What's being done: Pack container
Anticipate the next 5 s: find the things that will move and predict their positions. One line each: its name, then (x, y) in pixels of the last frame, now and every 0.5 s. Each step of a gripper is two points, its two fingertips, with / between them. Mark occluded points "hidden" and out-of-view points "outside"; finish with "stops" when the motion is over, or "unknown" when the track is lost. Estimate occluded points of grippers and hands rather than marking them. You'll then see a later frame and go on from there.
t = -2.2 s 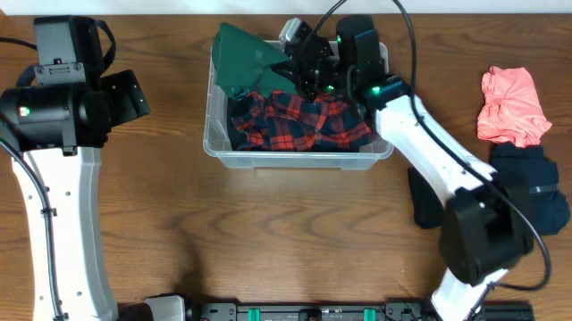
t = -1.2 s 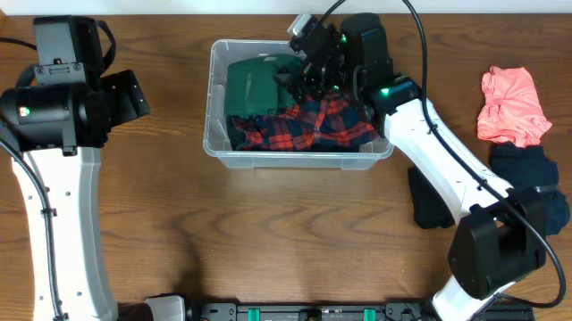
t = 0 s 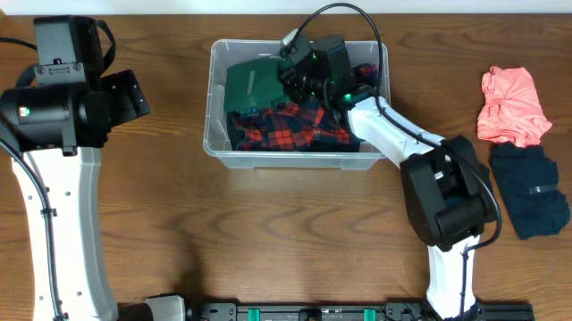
pink garment: (512, 108) (512, 108) (512, 108) (512, 108) (512, 108) (512, 108) (512, 108) (510, 108) (501, 104) (483, 96) (425, 70)
robot's right gripper: (278, 74)/(295, 62) (284, 74)/(309, 58) (303, 75)/(343, 51) (445, 54)/(488, 63) (508, 84)/(542, 106) (516, 107)/(547, 129) (527, 114)/(555, 136) (518, 112)/(544, 132) (521, 117)/(521, 117) (514, 92)/(515, 93) (479, 36)/(480, 37)

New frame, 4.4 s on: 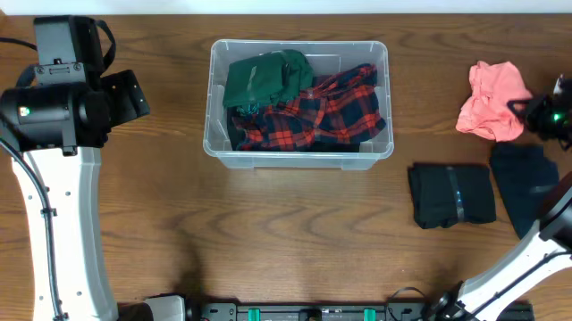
pink garment: (494, 102) (437, 75) (379, 48) (345, 58) (330, 70) (342, 70) (340, 73) (330, 81) (330, 82) (333, 84) (337, 87)
robot's right gripper: (513, 105)/(514, 105) (496, 41)/(497, 41) (398, 36)/(398, 36) (352, 51)/(353, 52) (339, 68)/(339, 68) (365, 67)/(366, 66) (361, 69)/(361, 68) (348, 80)/(353, 68) (342, 77)/(364, 42) (321, 52)/(321, 52) (315, 78)/(315, 78)

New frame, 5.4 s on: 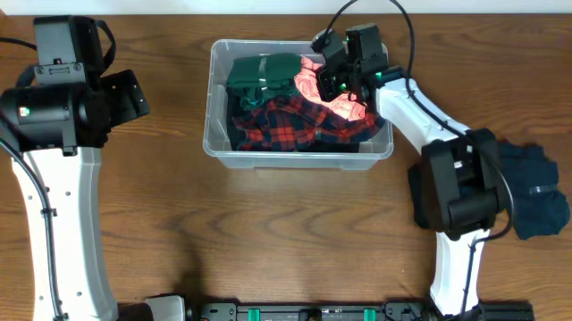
black folded garment: (451, 195) (451, 195) (451, 195) (451, 195) (451, 195) (451, 195) (451, 195) (451, 195) (451, 195) (447, 190) (430, 182)
robot's right gripper: (314, 77)/(314, 77) (301, 48)/(301, 48) (271, 80)/(271, 80) (271, 83)/(271, 83) (285, 67)/(321, 42) (384, 116)/(432, 120) (442, 165)/(479, 199) (463, 189)/(487, 227) (458, 195)/(477, 225) (463, 195)/(468, 203) (451, 185)/(452, 186)

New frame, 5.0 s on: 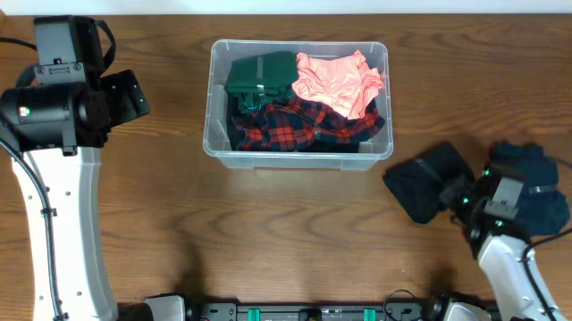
black folded garment: (430, 182) (439, 128) (407, 95) (348, 97) (288, 99) (252, 104) (246, 113) (246, 114) stops
robot's right gripper: (451, 185)/(452, 186) (458, 121)/(459, 121) (426, 88)/(427, 89) (317, 83)/(318, 83) (275, 86)/(276, 85) (270, 95)/(271, 94) (250, 108)/(273, 103) (253, 88)/(262, 84) (247, 98)/(247, 98) (254, 114)/(254, 114) (256, 115)/(256, 115)

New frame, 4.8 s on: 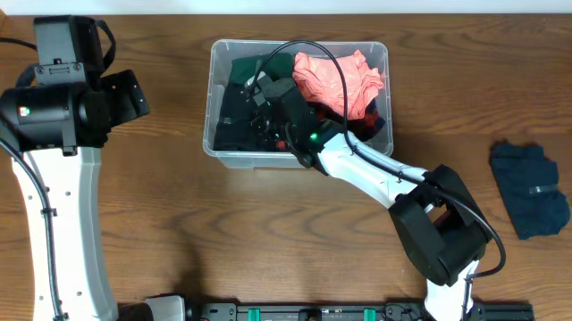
navy folded garment: (530, 189) (530, 189) (530, 189) (530, 189) (530, 189) (530, 189) (530, 189) (529, 189) (519, 177) (498, 141) (433, 75)
robot's right gripper: (255, 115)/(255, 115) (253, 104)/(287, 86) (388, 86)/(434, 96) (488, 139)/(518, 174) (541, 183)/(558, 225) (546, 189)/(560, 229) (541, 203)/(555, 242) (533, 209)/(545, 244) (543, 217)/(543, 217) (527, 151)/(527, 151) (442, 76)/(442, 76)

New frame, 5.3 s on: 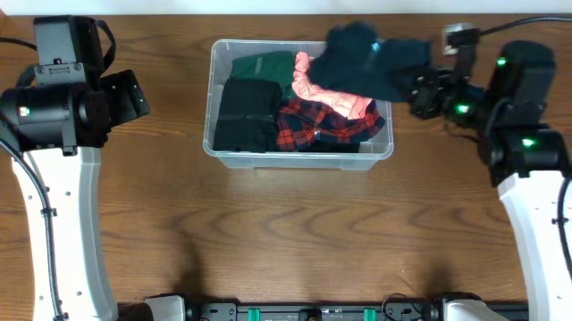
navy folded garment: (369, 64) (328, 101) (324, 119) (326, 128) stops
robot's right gripper: (393, 73)/(393, 73) (351, 103)/(351, 103) (343, 118)/(343, 118) (351, 124)/(373, 124) (358, 102)/(358, 102) (335, 141)/(335, 141) (340, 143)/(340, 143) (342, 134)/(344, 134) (323, 107)/(345, 101) (300, 136)/(304, 134) (290, 119)/(299, 115)

